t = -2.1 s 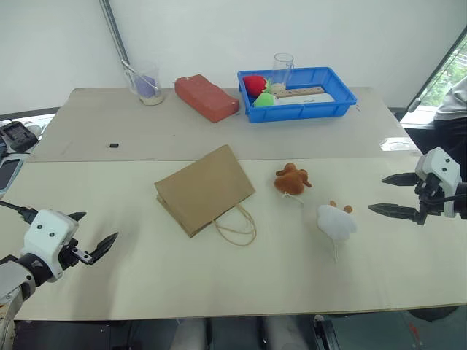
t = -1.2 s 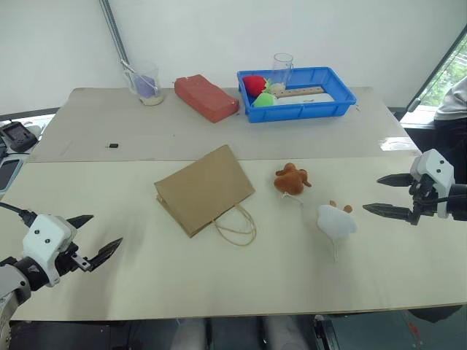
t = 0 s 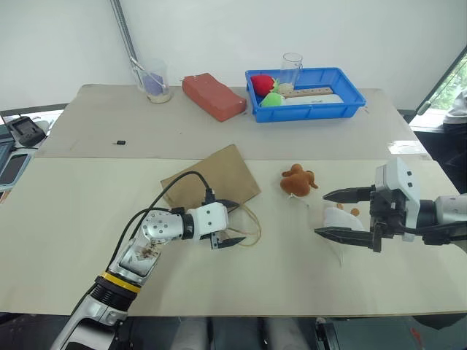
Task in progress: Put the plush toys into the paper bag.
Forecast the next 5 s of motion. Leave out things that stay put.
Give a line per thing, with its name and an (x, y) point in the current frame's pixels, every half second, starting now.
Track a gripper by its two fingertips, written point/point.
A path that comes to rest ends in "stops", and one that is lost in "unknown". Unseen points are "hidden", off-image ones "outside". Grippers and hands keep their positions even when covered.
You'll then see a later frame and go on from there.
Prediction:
brown paper bag: (211, 189) (212, 189) (218, 189) (219, 187) (214, 182) (208, 176) (209, 174) (213, 181) (215, 182) stops
brown plush toy: (298, 181) (298, 181) (298, 181) (298, 181) (295, 181) (292, 180) (292, 180) (292, 180) (292, 180) (291, 180) (280, 183)
left gripper: (239, 205)/(246, 237) (244, 222)/(245, 225) (255, 188)/(256, 191) (251, 175)/(252, 177) (245, 141)/(247, 145) (236, 101)/(238, 105) (241, 105)/(243, 108) (250, 149)/(252, 152) (254, 160)/(255, 163) (252, 161)/(254, 164) (250, 159)/(251, 162)
right gripper: (323, 197)/(314, 230) (321, 197)/(311, 230) (298, 208)/(290, 225) (250, 199)/(249, 201) (234, 197)/(233, 200) (226, 199)/(224, 202) (221, 199)/(220, 202) (243, 189)/(237, 202) (282, 176)/(272, 196) (285, 181)/(281, 188) (280, 180)/(275, 189)

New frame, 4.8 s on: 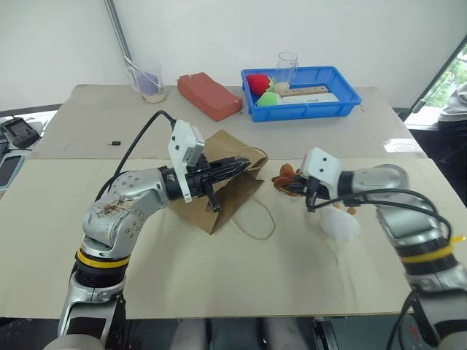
brown plush toy: (289, 181) (268, 187) (246, 193) (233, 197) (232, 199) (230, 198) (229, 197) (228, 197) stops
white plush toy: (339, 222) (339, 222) (339, 222) (339, 222) (341, 223) (328, 216) (264, 199) (247, 184) stops
left gripper: (249, 160)/(250, 163) (251, 158)/(253, 161) (254, 155)/(255, 158) (256, 157)/(258, 160) (255, 164)/(256, 167) (250, 162)/(251, 165) (247, 157)/(249, 160) (247, 157)/(249, 160) (245, 154)/(247, 157) (244, 152)/(245, 155) (243, 149)/(244, 152)
right gripper: (287, 182)/(282, 187) (270, 177)/(263, 191) (254, 171)/(244, 195) (270, 176)/(257, 208) (337, 211)/(329, 238) (327, 214)/(324, 223) (266, 196)/(261, 204) (244, 178)/(240, 186) (251, 168)/(238, 194) (272, 175)/(260, 207) (263, 222)/(263, 257)

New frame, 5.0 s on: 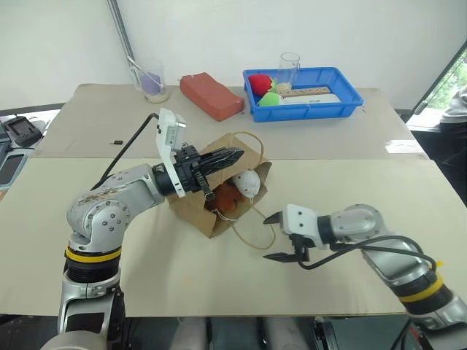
brown paper bag: (220, 186) (220, 182) (220, 179) (230, 174) (245, 170) stops
white plush toy: (246, 182) (248, 177) (251, 172) (254, 162) (258, 160) (258, 163) (255, 163) (254, 163) (254, 163) (254, 163) hidden
left gripper: (243, 149)/(244, 152) (240, 143)/(242, 146) (238, 137)/(239, 140) (248, 118)/(249, 121) (256, 99)/(257, 102) (263, 102)/(265, 105) (224, 96)/(239, 118) (182, 115)/(197, 139) (188, 148)/(202, 172) (194, 148)/(211, 170) (195, 147)/(211, 161)
right gripper: (263, 222)/(263, 257) (270, 222)/(269, 242) (277, 222)/(276, 228) (293, 185)/(291, 188) (299, 153)/(297, 157) (277, 148)/(275, 151) (283, 121)/(277, 155) (311, 102)/(295, 140) (304, 131)/(294, 170) (296, 143)/(289, 184) (295, 147)/(288, 188)

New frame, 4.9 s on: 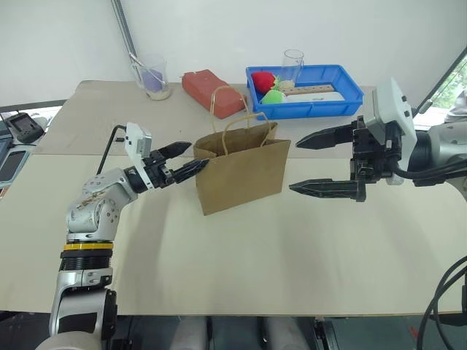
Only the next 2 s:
brown paper bag: (242, 170) (243, 170) (246, 171) (270, 187) (277, 192)
left gripper: (192, 144)/(209, 160) (206, 159)/(215, 167) (217, 168)/(220, 170) (238, 178)/(240, 180) (233, 166)/(242, 191)
right gripper: (296, 145)/(288, 187) (295, 155)/(286, 195) (299, 168)/(289, 208) (334, 191)/(318, 227) (348, 192)/(331, 227)

